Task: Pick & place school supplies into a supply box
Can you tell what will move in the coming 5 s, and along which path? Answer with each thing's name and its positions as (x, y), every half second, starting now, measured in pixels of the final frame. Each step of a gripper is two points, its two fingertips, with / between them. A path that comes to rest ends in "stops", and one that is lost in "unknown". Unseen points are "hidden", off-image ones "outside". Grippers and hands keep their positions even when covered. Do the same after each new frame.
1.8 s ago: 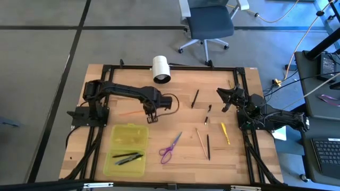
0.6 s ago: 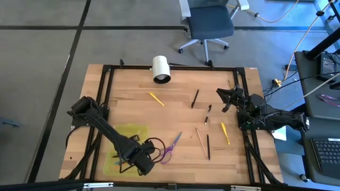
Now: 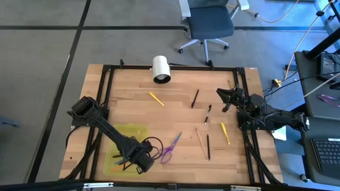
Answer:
yellow pen: (156, 99) (156, 99) (156, 99) (156, 99) (156, 99) (156, 99) (156, 99) (155, 98) (153, 99) (151, 105) (147, 115)
robot's left gripper: (139, 156)/(139, 157) (135, 156)/(136, 156) (134, 157)/(135, 159) (144, 134)/(145, 137) (152, 108)/(154, 112) (153, 100)/(155, 108) (156, 95)/(156, 102) (153, 94)/(153, 100) (150, 100)/(150, 102) (148, 107)/(148, 107) (145, 114)/(145, 115)

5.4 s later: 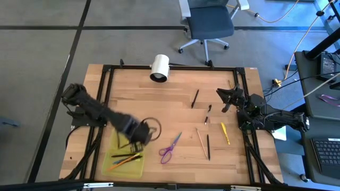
yellow pen: (134, 140) hidden hidden hidden hidden (131, 164) stops
robot's left gripper: (136, 139)/(136, 139) (126, 160)/(127, 161) (123, 163)/(124, 164) (125, 162)/(125, 164) (141, 144)/(141, 146) (159, 138)/(158, 141) (169, 135)/(168, 138) (166, 135)/(165, 137) stops
robot's right gripper: (216, 91)/(217, 89) (216, 90)/(217, 89) (216, 91)/(217, 90) (216, 91)/(217, 90) (218, 92)/(218, 90) (213, 89)/(214, 87) (212, 96)/(214, 95) (212, 97)/(214, 96) (215, 113)/(217, 112) (220, 120)/(222, 119) (220, 121)/(222, 119)

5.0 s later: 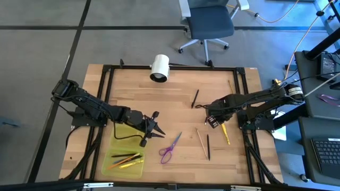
yellow pen: (225, 133) (225, 133) (225, 133) (226, 133) (225, 133) (217, 130) (186, 122) (178, 121) (174, 122) (173, 123) (161, 131)
robot's left gripper: (165, 135)/(164, 137) (165, 135)/(164, 137) (165, 135)/(164, 137) (165, 135)/(164, 137) (165, 134)/(165, 136) (166, 134)/(165, 136) (169, 129)/(168, 132) (174, 123)/(173, 129) (176, 124)/(175, 128) (175, 125)/(175, 126) (158, 132)/(158, 132)
robot's right gripper: (220, 121)/(222, 119) (218, 120)/(224, 116) (218, 130)/(224, 126) (220, 128)/(225, 126) (220, 127)/(223, 126) (211, 124)/(212, 123) (180, 120)/(180, 117) (175, 123)/(175, 120) (173, 124)/(173, 121) (173, 126)/(173, 121) (182, 128)/(183, 121)

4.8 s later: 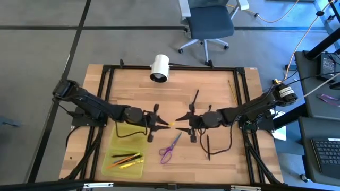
yellow pen: (171, 125) (146, 142) hidden hidden (126, 159) stops
black pencil: (208, 147) (208, 147) (208, 147) (208, 147) (208, 147) (208, 147) (212, 147) (210, 144) (192, 137) (171, 133) (166, 133)
robot's left gripper: (170, 126)/(170, 127) (140, 144)/(140, 144) (126, 160)/(126, 161) (123, 159)/(123, 160) (122, 160)/(122, 162) (123, 160)/(123, 162) (124, 159)/(124, 161) (130, 154)/(131, 156) (157, 145)/(156, 147) (169, 138)/(169, 140) (169, 134)/(169, 136)
robot's right gripper: (176, 128)/(176, 121) (191, 127)/(194, 121) (198, 133)/(202, 130) (206, 134)/(211, 132) (206, 138)/(211, 136) (206, 139)/(212, 136) (210, 137)/(213, 135) (211, 136)/(212, 135) (187, 127)/(188, 126) (170, 134)/(170, 132) (165, 134)/(165, 132)

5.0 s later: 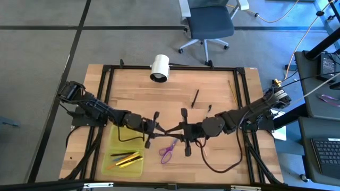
black pencil: (166, 133) (163, 131) (163, 131) (163, 131) (166, 132) (162, 128) (152, 133) (137, 144) (123, 155) stops
robot's left gripper: (169, 134)/(169, 136) (171, 127)/(170, 133) (171, 130)/(169, 135) (168, 131)/(167, 135) (169, 132)/(169, 133) (169, 126)/(169, 127) (146, 138)/(146, 138) (132, 156)/(132, 156) (129, 159)/(129, 160) (129, 159)/(129, 161) (132, 160)/(132, 166)
robot's right gripper: (165, 134)/(165, 132) (162, 133)/(162, 131) (163, 133)/(163, 131) (163, 134)/(162, 133) (166, 136)/(166, 131) (188, 128)/(190, 122) (199, 119)/(202, 114) (189, 123)/(192, 119) (185, 126)/(188, 121) (186, 130)/(187, 124) (188, 136)/(188, 130)

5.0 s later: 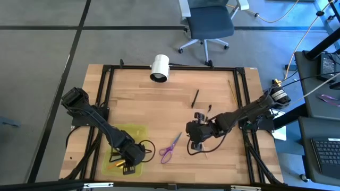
purple scissors: (169, 149) (169, 149) (169, 149) (169, 149) (169, 149) (169, 149) (169, 149) (169, 148) (169, 147) (169, 146) (150, 154)
robot's left gripper: (132, 160)/(132, 166) (157, 167)/(155, 174) (166, 153)/(166, 160) (164, 148)/(165, 154) (165, 151)/(166, 156) (165, 152)/(166, 159) (165, 153)/(167, 161) (164, 152)/(166, 158) (162, 151)/(163, 153) (160, 147)/(161, 149) (141, 151)/(141, 153)
robot's right gripper: (188, 136)/(188, 130) (191, 144)/(191, 137) (194, 146)/(194, 139) (194, 145)/(194, 139) (194, 145)/(194, 139) (194, 145)/(194, 138) (194, 145)/(194, 138) (194, 145)/(194, 138) (194, 145)/(194, 138) (195, 144)/(195, 138) (192, 139)/(193, 133)

